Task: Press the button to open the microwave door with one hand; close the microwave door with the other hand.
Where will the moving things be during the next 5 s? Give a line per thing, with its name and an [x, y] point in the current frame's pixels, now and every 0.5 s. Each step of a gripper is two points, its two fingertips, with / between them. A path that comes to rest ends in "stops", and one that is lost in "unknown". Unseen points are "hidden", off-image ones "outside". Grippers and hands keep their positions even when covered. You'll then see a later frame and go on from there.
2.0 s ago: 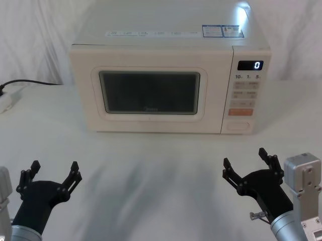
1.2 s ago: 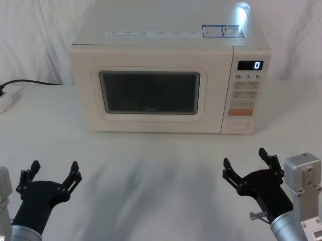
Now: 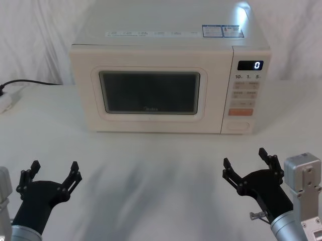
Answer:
right gripper: [226, 159]/[262, 149] [228, 158]/[259, 150] [235, 156]/[252, 152] [242, 156]/[248, 155] [243, 156]/[247, 155] [242, 148]/[246, 147] [241, 141]/[245, 140] [239, 137]/[243, 136] [237, 134]/[241, 133] [236, 131]/[239, 131] [234, 130]/[238, 130]

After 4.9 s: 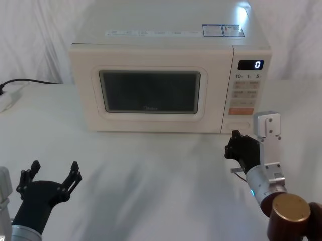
microwave door: [152, 89] [152, 89] [152, 89] [152, 89] [152, 89] [152, 89] [152, 89] [153, 89] [154, 88] [154, 88] [147, 95]
right gripper: [234, 131]/[237, 131] [234, 128]/[238, 127] [235, 125]/[239, 124] [239, 123]/[243, 123] [240, 125]/[244, 124] [238, 124]/[241, 124] [238, 123]/[241, 123] stops

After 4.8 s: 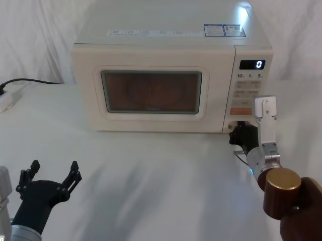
microwave door: [154, 88] [136, 105] [118, 122] [100, 138] stops
right gripper: [239, 122]/[242, 121] [238, 122]/[241, 122] [236, 123]/[240, 122] [235, 124]/[238, 123] [234, 129]/[238, 129] [245, 132]/[258, 130] [256, 136]/[282, 131] [262, 138]/[295, 133] stops

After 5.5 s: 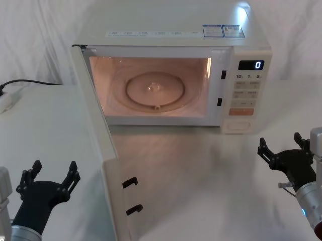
microwave door: [100, 138] [100, 138] [100, 138] [100, 138] [101, 138] [104, 138] [112, 135] [130, 127] [143, 119] [151, 110] [154, 103]
left gripper: [38, 162]/[73, 163] [46, 162]/[65, 163] [48, 164]/[55, 165] [42, 161]/[46, 162] [49, 146]/[53, 148] [73, 129]/[77, 132] [96, 114]/[100, 117] [119, 101]/[123, 103] [138, 91]/[142, 92] [148, 84]/[152, 85] [155, 79]/[159, 79]

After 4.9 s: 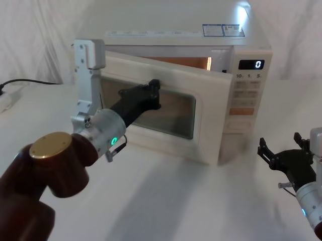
microwave door: [153, 104] [154, 98] [154, 94] [154, 91] [154, 90] [152, 89] stops
left gripper: [154, 80]/[158, 81] [157, 73]/[161, 74] [160, 67]/[164, 68] [161, 63]/[165, 64] [162, 62]/[166, 62] [160, 60]/[164, 61] [157, 64]/[161, 65] [149, 73]/[153, 73] [111, 85]/[128, 91] [71, 106]/[102, 111] [46, 123]/[81, 127]

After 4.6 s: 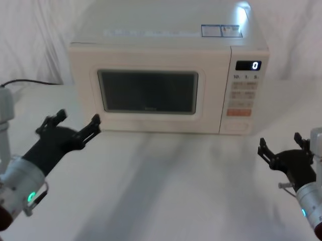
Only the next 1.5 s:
left gripper: [63, 110]/[97, 115] [42, 126]/[77, 130] [29, 137]/[64, 139] [29, 137]/[65, 139]

